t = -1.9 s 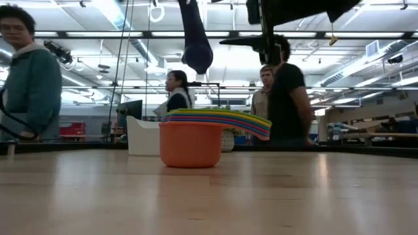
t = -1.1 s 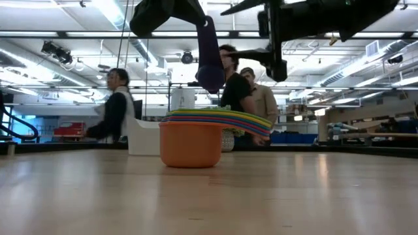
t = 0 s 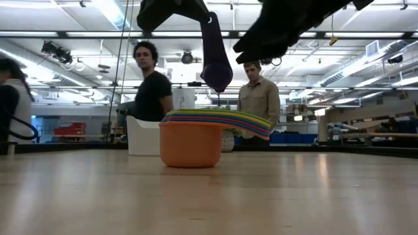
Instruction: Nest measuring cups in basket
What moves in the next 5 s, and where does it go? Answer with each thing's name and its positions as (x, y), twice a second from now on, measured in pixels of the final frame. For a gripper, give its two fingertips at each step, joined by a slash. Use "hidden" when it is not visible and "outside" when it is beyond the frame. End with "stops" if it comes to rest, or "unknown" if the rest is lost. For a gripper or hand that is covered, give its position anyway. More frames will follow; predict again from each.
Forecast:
purple measuring cup: (215, 55) (220, 41) (226, 29) (235, 23) (242, 22) (244, 25) hidden hidden hidden hidden hidden
robot's left gripper: (208, 18)/(208, 18) (195, 14)/(195, 15) outside outside outside outside outside outside outside outside outside
robot's right gripper: (234, 51)/(237, 62) (250, 54)/(244, 70) (247, 28)/(237, 50) (249, 27)/(244, 35) (249, 30)/(248, 30) (255, 23)/(254, 24) outside outside outside outside outside

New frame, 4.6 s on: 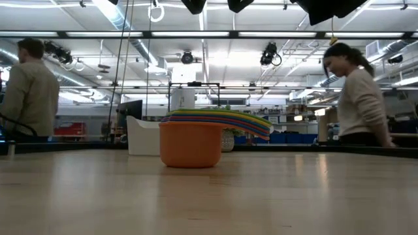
purple measuring cup: hidden hidden hidden (212, 31) (222, 79) (305, 132) (338, 153) (338, 153) (338, 153) (338, 153) (334, 154)
robot's left gripper: outside outside outside (195, 41)/(195, 41) (167, 86)/(167, 86) (173, 75)/(172, 74) (181, 72)/(181, 71) (178, 65)/(176, 59) (168, 65)/(167, 58) (156, 62)/(154, 55) (155, 59)/(153, 52)
robot's right gripper: outside outside outside (224, 29)/(222, 31) (230, 73)/(227, 75) (251, 93)/(250, 94) (309, 119)/(312, 122) (330, 125)/(333, 125) (344, 134)/(345, 133) (343, 145)/(347, 146) (347, 151)/(349, 152)

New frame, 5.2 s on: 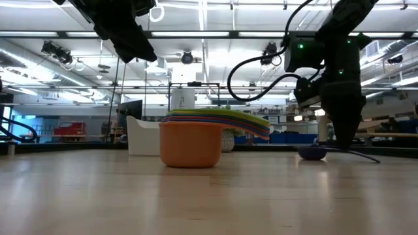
purple measuring cup: (332, 154) (332, 154) (333, 154) (333, 154) (320, 144) (299, 127) (283, 112) (261, 99) (233, 91) (221, 93) (219, 101)
robot's left gripper: (155, 59)/(152, 52) (155, 59)/(152, 52) (155, 59)/(152, 52) (155, 59)/(153, 52) (157, 57)/(154, 50) (161, 54)/(158, 47) (156, 61)/(154, 55) (155, 63)/(153, 57) (145, 64)/(143, 59) (132, 58)/(129, 53) (131, 55)/(128, 50)
robot's right gripper: (342, 149)/(345, 151) (332, 147)/(335, 150) (337, 154)/(341, 157) (341, 159)/(341, 160) (332, 156)/(330, 158) (309, 136)/(307, 140) (289, 114)/(289, 121) (266, 104)/(267, 114) (238, 92)/(243, 103) (222, 97)/(231, 107) (224, 104)/(235, 115)

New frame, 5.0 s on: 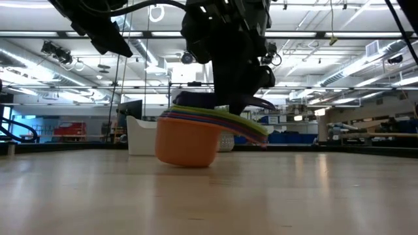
purple measuring cup: (219, 102) (207, 112) (205, 114) (205, 114) (205, 114) (205, 114) (205, 114) (205, 113) (204, 113) (202, 113) (199, 113)
stack of colorful nested measuring cups: (201, 135) (194, 136) (193, 136) (193, 136) (193, 136) (193, 136) (193, 136) (193, 136) (192, 136) (191, 136) (188, 136)
robot's left gripper: (131, 55)/(128, 50) (131, 54)/(128, 48) (131, 54)/(129, 48) (131, 54)/(128, 48) (131, 54)/(128, 48) (130, 54)/(128, 48) (131, 54)/(128, 48) (132, 54)/(130, 48) (131, 53)/(129, 47) (123, 62)/(119, 55) (109, 101)/(104, 90)
robot's right gripper: (223, 104)/(235, 115) (214, 97)/(228, 114) (221, 75)/(226, 88) (226, 78)/(231, 96) (203, 72)/(213, 91) (206, 97)/(219, 106) (228, 81)/(233, 101) (215, 112)/(223, 118) (230, 134)/(233, 136) (227, 134)/(228, 137) (241, 137)/(237, 139)

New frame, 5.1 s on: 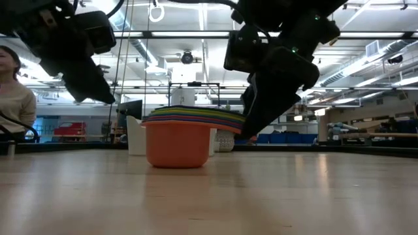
purple measuring cup: (199, 113) (199, 113) (199, 113) (198, 113) (198, 112) (197, 112) (192, 109) (187, 107) (184, 110) (183, 109) (184, 95)
stack of colorful nested measuring cups: (188, 136) (189, 136) (189, 136) (187, 136) (186, 136) (184, 136) (181, 133) (179, 130) (179, 131) (179, 127) (177, 113)
robot's left gripper: (111, 102)/(106, 91) (126, 115)/(121, 100) (124, 134)/(123, 117) (125, 135)/(126, 119) (124, 138)/(126, 123) (135, 155)/(137, 143) (145, 163)/(138, 156) (157, 150)/(153, 138) (157, 147)/(158, 143) (162, 140)/(164, 133) (159, 131)/(160, 122)
robot's right gripper: (242, 138)/(237, 140) (244, 107)/(238, 116) (245, 96)/(236, 108) (235, 116)/(223, 126) (226, 136)/(217, 139) (219, 132)/(215, 135) (214, 126)/(210, 130) (206, 119)/(203, 124) (201, 124)/(200, 126) (202, 125)/(201, 128) (191, 111)/(192, 114)

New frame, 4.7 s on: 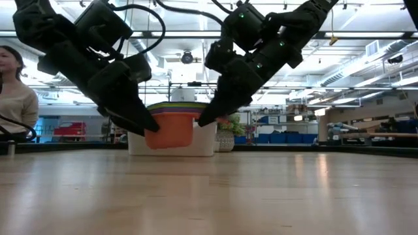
purple measuring cup: (184, 106) (184, 88) (185, 86) (187, 84) (187, 83) (187, 88) (187, 92) (186, 98) (182, 106) stops
stack of colorful nested measuring cups: (178, 124) (176, 106) (177, 102) (180, 99) (182, 97) (182, 101) (182, 105) (181, 110) (181, 121) stops
robot's left gripper: (160, 136)/(161, 128) (159, 121)/(160, 110) (160, 114)/(162, 103) (164, 108)/(166, 99) (166, 103)/(169, 95) (167, 103)/(171, 96) (167, 114)/(170, 109) (163, 116)/(167, 112) (158, 127)/(161, 123) (158, 132)/(163, 128) (154, 136)/(159, 130)
robot's right gripper: (199, 122)/(199, 124) (187, 106)/(189, 109) (188, 106)/(189, 110) (189, 101)/(191, 105) (190, 98)/(192, 102) (190, 99)/(193, 103) (190, 108)/(193, 112) (184, 114)/(187, 117) (186, 122)/(189, 124) (189, 123)/(193, 127) (190, 123)/(194, 128)

